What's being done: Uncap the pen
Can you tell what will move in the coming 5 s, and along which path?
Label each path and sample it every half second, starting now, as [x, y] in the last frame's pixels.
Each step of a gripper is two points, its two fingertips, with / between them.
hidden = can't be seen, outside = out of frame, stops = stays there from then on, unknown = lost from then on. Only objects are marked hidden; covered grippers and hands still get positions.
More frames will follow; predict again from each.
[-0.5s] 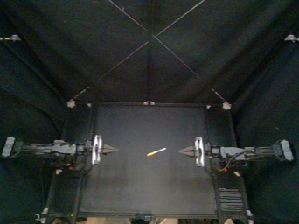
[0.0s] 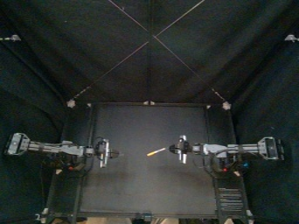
white pen body: [159, 151] [159, 151] [159, 151] [159, 151] [158, 151] [150, 153] [145, 151] [145, 150] [146, 149] [150, 148] [152, 147]
orange pen cap: [151, 154] [151, 153] [151, 153] [151, 152] [150, 150] [141, 152] [137, 151] [136, 150] [135, 148] [129, 147] [122, 146]
robot's left gripper: [121, 156]/[121, 156] [126, 158]/[126, 158] [126, 158]/[126, 159] [126, 157]/[126, 160] [127, 155]/[126, 161] [132, 151]/[132, 162] [134, 146]/[135, 156] [134, 144]/[135, 153] [135, 147]/[135, 149] [129, 146]/[129, 149] [121, 146]/[121, 149]
robot's right gripper: [170, 154]/[170, 154] [164, 157]/[163, 151] [165, 158]/[165, 150] [166, 157]/[166, 149] [167, 155]/[167, 153] [156, 156]/[156, 154] [152, 156]/[152, 153] [151, 155]/[151, 152] [152, 154]/[152, 151] [159, 153]/[159, 150] [162, 153]/[162, 150]

